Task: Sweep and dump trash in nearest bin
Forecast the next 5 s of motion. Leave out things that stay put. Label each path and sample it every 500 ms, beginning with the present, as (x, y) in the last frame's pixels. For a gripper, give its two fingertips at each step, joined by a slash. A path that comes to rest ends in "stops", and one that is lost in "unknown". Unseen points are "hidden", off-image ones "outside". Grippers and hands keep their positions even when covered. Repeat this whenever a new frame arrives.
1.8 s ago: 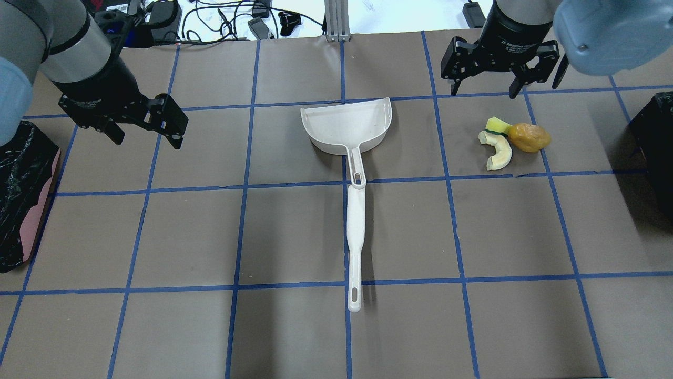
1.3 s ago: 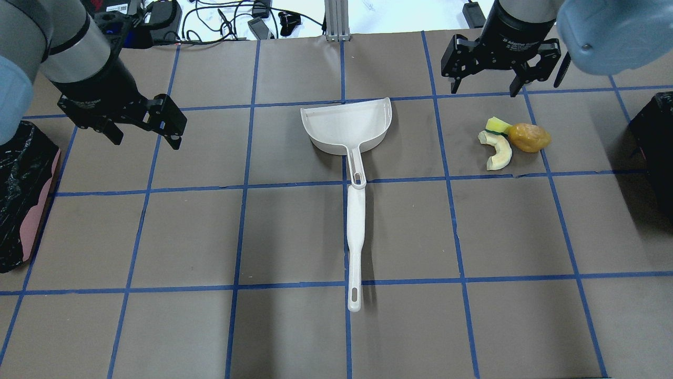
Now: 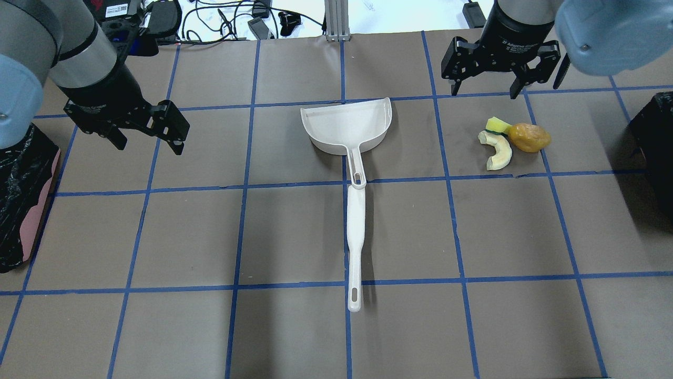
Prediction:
white dustpan: (348, 131) (348, 131) (348, 131) (348, 131) (348, 131) (348, 131) (348, 131) (348, 131) (346, 131) (344, 125) (355, 105)
robot's left gripper: (125, 146)/(179, 150) (137, 153)/(188, 157) (183, 177)/(232, 181) (235, 207)/(283, 212) (280, 244)/(325, 250) (311, 261)/(356, 266) (328, 272)/(372, 277) (325, 284)/(368, 289) (328, 287)/(367, 291) (332, 288)/(364, 291) (336, 285)/(364, 287)
robot's right gripper: (455, 93)/(509, 95) (448, 93)/(500, 96) (398, 103)/(445, 106) (360, 117)/(401, 120) (346, 137)/(385, 135) (338, 159)/(375, 154) (341, 175)/(377, 167) (343, 174)/(373, 168) (345, 175)/(370, 169) (350, 174)/(363, 171) (362, 145)/(376, 143)

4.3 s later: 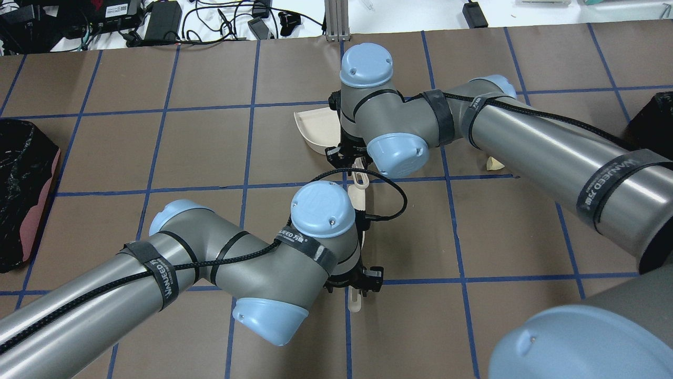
white dustpan: (344, 132) (345, 114) (386, 84) (450, 62) (512, 65) (556, 86) (594, 106) (607, 118) (605, 129) (597, 134) (589, 143)
white brush: (355, 244) (355, 244) (354, 243) (353, 227) (350, 171) (360, 123) (396, 105) (428, 116) (449, 131) (459, 140) (473, 150)
robot's left gripper: (332, 288)/(363, 291) (334, 286)/(365, 289) (341, 286)/(361, 287) (348, 273)/(360, 273) (342, 217)/(355, 216) (360, 167)/(373, 165) (404, 146)/(416, 142) (442, 157)/(453, 153) (461, 172)/(472, 167) (468, 179)/(479, 174) (482, 190)/(492, 184)
robot's right gripper: (350, 174)/(364, 171) (353, 159)/(367, 157) (401, 123)/(415, 120) (485, 97)/(498, 90) (574, 92)/(583, 82) (637, 97)/(640, 84) outside outside outside outside outside/(672, 130)

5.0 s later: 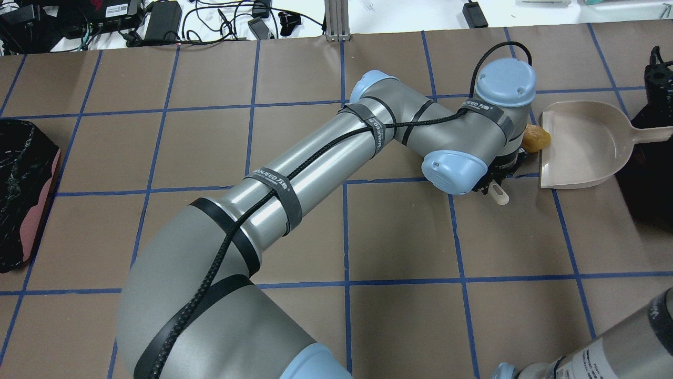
white dustpan: (589, 143) (581, 148) (575, 150) (571, 151) (570, 151) (569, 151) (567, 150) (564, 147) (560, 144) (558, 137) (562, 116)
white brush: (473, 151) (481, 154) (491, 156) (509, 158) (536, 163) (563, 170) (583, 174) (555, 162) (526, 149) (477, 131) (391, 113)
yellow-green sponge: hidden hidden hidden hidden (519, 120) (533, 123) (546, 125) hidden hidden hidden (553, 103)
orange-brown bread roll: (531, 138) (531, 139) (532, 140) (533, 141) hidden hidden (563, 128) hidden hidden hidden (561, 90)
pale curved peel: hidden hidden hidden hidden hidden hidden (539, 151) hidden hidden hidden (539, 115)
robot's left gripper: (483, 190)/(493, 185) (494, 190)/(505, 184) (502, 193)/(512, 188) (522, 191)/(532, 186) (553, 200)/(564, 193) (586, 206)/(598, 199) (608, 213)/(621, 205) (610, 214)/(623, 206) (580, 210)/(594, 202) (487, 170)/(500, 164) (390, 157)/(403, 153)
robot's right gripper: outside/(672, 131) (661, 144)/(658, 132) (653, 148)/(649, 136) (650, 151)/(647, 139) (649, 153)/(646, 141) (646, 156)/(643, 145) (641, 162)/(639, 151) (635, 162)/(633, 151) (634, 161)/(632, 150) (630, 150)/(629, 139) (633, 144)/(634, 132)

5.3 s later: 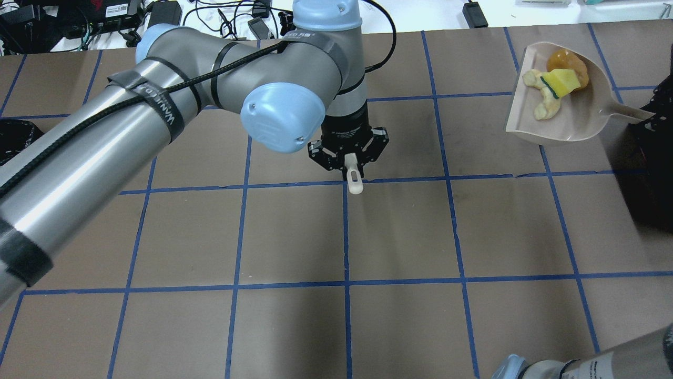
white dustpan: (566, 95) (575, 71) (588, 72) (624, 85) (661, 94) (672, 111) hidden hidden hidden hidden hidden
white brush: (348, 124) (333, 177) (337, 213) (345, 235) (348, 240) (343, 245) (346, 247) stops
yellow-green sponge: (559, 82) (583, 69) (608, 86) (641, 93) (667, 100) hidden hidden hidden hidden hidden hidden
orange-brown bread roll: (567, 69) (589, 57) (604, 55) (633, 64) (667, 69) hidden hidden hidden hidden hidden hidden
pale curved peel: (544, 94) (565, 79) (589, 93) (624, 105) (659, 112) hidden hidden hidden hidden hidden hidden
robot's left gripper: (349, 176)/(362, 173) (325, 228)/(338, 226) (329, 258)/(342, 257) (337, 280)/(350, 280) (338, 281)/(350, 281) (334, 285)/(347, 285) (334, 287)/(346, 287) (328, 280)/(352, 280) (315, 245)/(361, 245) (280, 185)/(327, 177) (241, 163)/(288, 160)
robot's right gripper: (636, 129)/(637, 117) (639, 115)/(641, 103) (664, 114)/(665, 101) outside outside outside outside outside outside outside outside

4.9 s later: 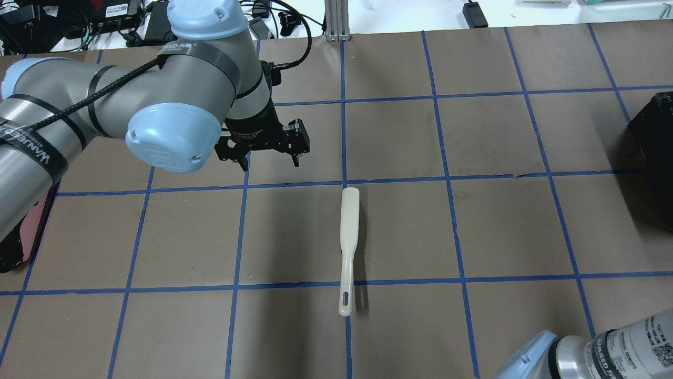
white dustpan: hidden hidden hidden hidden (620, 50) (517, 42) (427, 57) (375, 83) (353, 106) (346, 120) (342, 132)
robot's left gripper: (247, 167)/(294, 162) (220, 152)/(267, 152) (177, 139)/(226, 139) (135, 130)/(188, 132) (144, 133)/(196, 134) (144, 138)/(196, 138) stops
robot's right gripper: outside outside outside outside outside (575, 78)/(586, 69) (459, 94)/(472, 89) (382, 122)/(396, 120) (345, 151)/(359, 150) (340, 163)/(354, 162) (340, 173)/(354, 172)

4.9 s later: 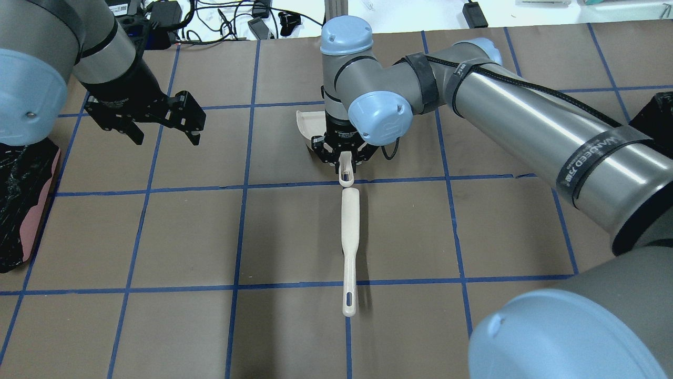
robot's right gripper: (339, 173)/(353, 172) (341, 172)/(355, 171) (340, 171)/(354, 170) (341, 171)/(355, 170) (341, 170)/(355, 169) (341, 171)/(356, 170) (338, 171)/(359, 170) (330, 168)/(365, 167) (350, 134)/(391, 133) (423, 97)/(470, 92) (455, 94)/(509, 87)

